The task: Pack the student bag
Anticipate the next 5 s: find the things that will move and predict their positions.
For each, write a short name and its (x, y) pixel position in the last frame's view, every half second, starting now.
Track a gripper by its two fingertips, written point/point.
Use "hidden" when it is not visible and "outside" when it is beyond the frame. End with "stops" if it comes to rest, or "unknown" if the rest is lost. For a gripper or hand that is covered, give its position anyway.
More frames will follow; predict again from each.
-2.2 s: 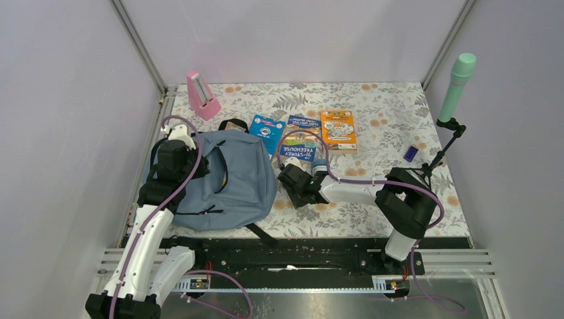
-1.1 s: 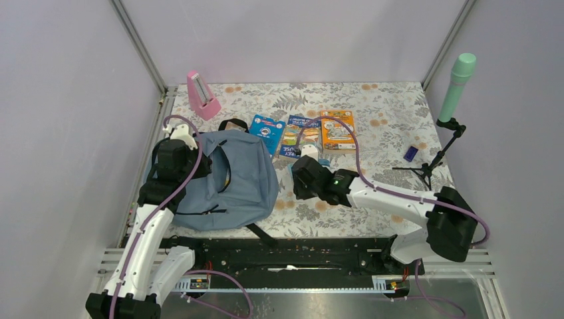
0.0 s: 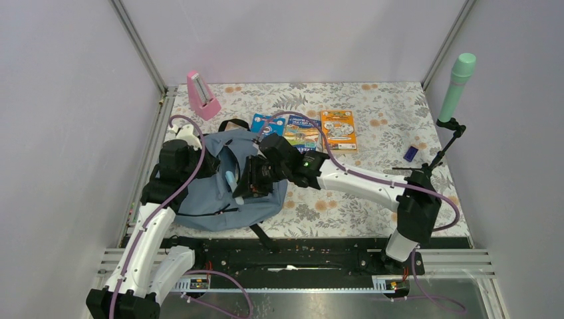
light blue marker: (234, 186) (232, 172) (233, 172) hidden hidden hidden hidden hidden hidden hidden (240, 171)
blue jar with white label: hidden hidden (321, 173) (321, 173) (321, 173) (321, 173) (321, 173) (320, 173) (319, 169) (310, 164) (284, 160)
robot's right gripper: (234, 196)/(239, 197) (229, 182)/(235, 184) (230, 171)/(235, 173) (229, 169)/(241, 173) (231, 172)/(244, 173) (283, 161)/(305, 160) (314, 172)/(337, 172) (310, 173)/(331, 172) (311, 172)/(327, 171) (299, 159)/(313, 155) (274, 164)/(285, 156)

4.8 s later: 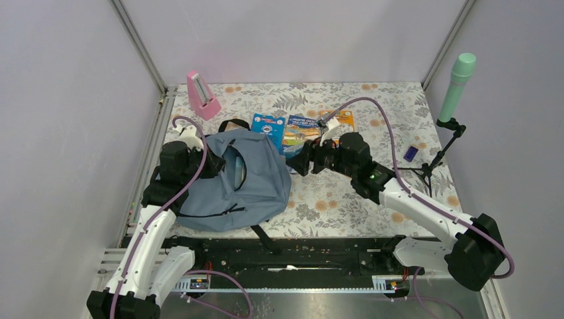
blue jar with white label: (298, 159) (260, 162) (237, 164) (233, 162) hidden hidden hidden hidden (230, 167) stops
robot's right gripper: (287, 161)/(299, 154) (253, 170)/(264, 159) (228, 173)/(239, 162) (228, 167)/(241, 158) (229, 169)/(243, 160) (226, 174)/(243, 163) (221, 174)/(239, 160) (240, 167)/(251, 161) (245, 172)/(252, 169) (241, 174)/(246, 172) (245, 169)/(245, 169)

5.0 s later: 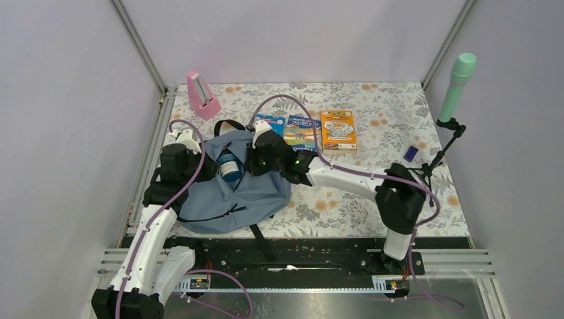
blue-grey backpack: (228, 182) (230, 181) (238, 169) (247, 180) (251, 183) stops
blue jar with white label: (229, 167) (233, 167) (250, 161) hidden hidden hidden hidden hidden hidden hidden hidden
robot's left gripper: (218, 164)/(219, 164) (222, 161)/(222, 161) (247, 145)/(247, 145) (246, 159)/(246, 159) (235, 154)/(256, 159) (234, 157)/(256, 166) (231, 167)/(254, 175) (236, 172)/(247, 176) (243, 176)/(244, 176) stops
robot's right gripper: (245, 166)/(245, 166) (245, 162)/(245, 162) (257, 164)/(257, 164) (247, 182)/(261, 174) (274, 159)/(292, 152) (269, 172)/(281, 168) (270, 173)/(274, 172) (269, 170)/(269, 170) (270, 169)/(277, 166) (265, 168)/(275, 162) (263, 174)/(264, 174)

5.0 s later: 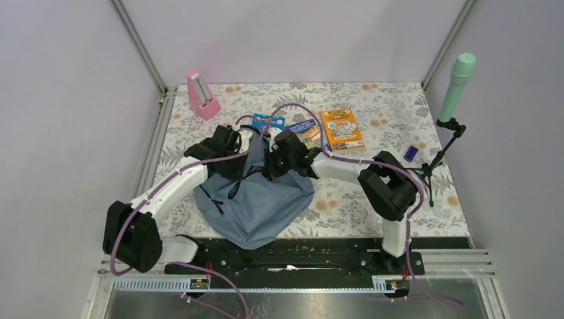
robot's left gripper: (242, 178)/(242, 178) (242, 178)/(242, 178) (243, 178)/(243, 178) (236, 160)/(251, 165) (244, 158)/(263, 161) (261, 161)/(271, 161) (272, 162)/(272, 162) (271, 165)/(271, 165) (268, 164)/(269, 164) stops
robot's right gripper: (263, 174)/(264, 174) (262, 171)/(262, 171) (260, 171)/(260, 171) (260, 166)/(260, 166) (263, 169)/(263, 169) (264, 170)/(264, 170) (264, 170)/(264, 170) (258, 176)/(258, 176) (255, 176)/(255, 176) (250, 179)/(250, 179) (250, 180)/(250, 180)

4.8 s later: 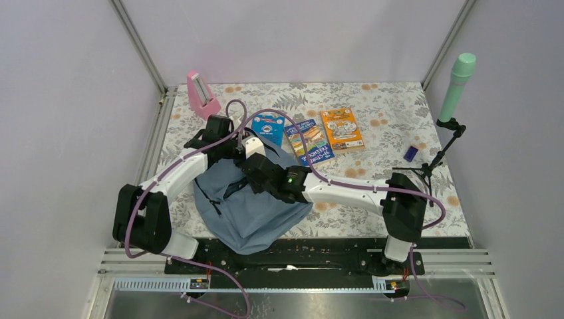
blue-grey backpack: (249, 193) (244, 192) (237, 197) (238, 204) (239, 207) (242, 207) (244, 206) (244, 208) (247, 213) (251, 211) (256, 209)
robot's left gripper: (267, 163)/(267, 163) (262, 154)/(263, 153) (246, 145)/(260, 140) (228, 166)/(248, 161) (233, 188)/(243, 184) (247, 182)/(247, 182) (248, 176)/(248, 176) (245, 172)/(245, 172) (237, 186)/(255, 182) (245, 203)/(252, 201) (259, 192)/(259, 192)
robot's right gripper: (250, 180)/(250, 180) (234, 194)/(234, 194) (236, 202)/(236, 202) (238, 207)/(238, 207) (238, 207)/(238, 207) (241, 209)/(241, 209) (244, 213)/(244, 213) (245, 223)/(245, 223) (253, 228)/(253, 228) (254, 227)/(254, 227) (265, 210)/(265, 210)

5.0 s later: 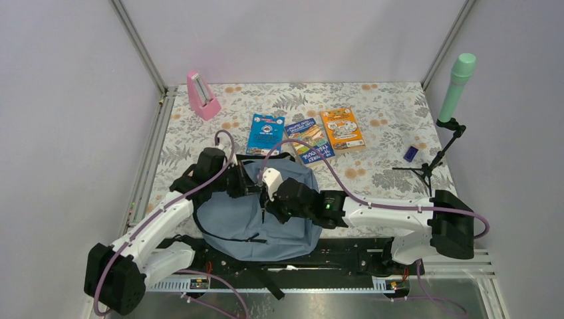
blue-grey backpack: (257, 208) (258, 208) (258, 210) (258, 210) (258, 210) (261, 211) (261, 211) (259, 207) (259, 207) (263, 195) (267, 182)
robot's left gripper: (261, 190)/(261, 190) (263, 180)/(264, 180) (258, 171)/(261, 170) (254, 203)/(268, 200) (263, 203)/(263, 203) (265, 203)/(265, 203) (264, 204)/(264, 204) (259, 198)/(259, 198) (259, 197)/(259, 197) (259, 194)/(259, 194) (262, 164)/(262, 164)
robot's right gripper: (268, 209)/(268, 209) (266, 220)/(266, 220) (266, 231)/(266, 231) (267, 228)/(267, 228) (267, 228)/(267, 228) (267, 236)/(267, 236) (268, 242)/(268, 242) (275, 247)/(284, 232) (307, 218)/(328, 212) (310, 220)/(311, 220) (319, 161)/(319, 161)

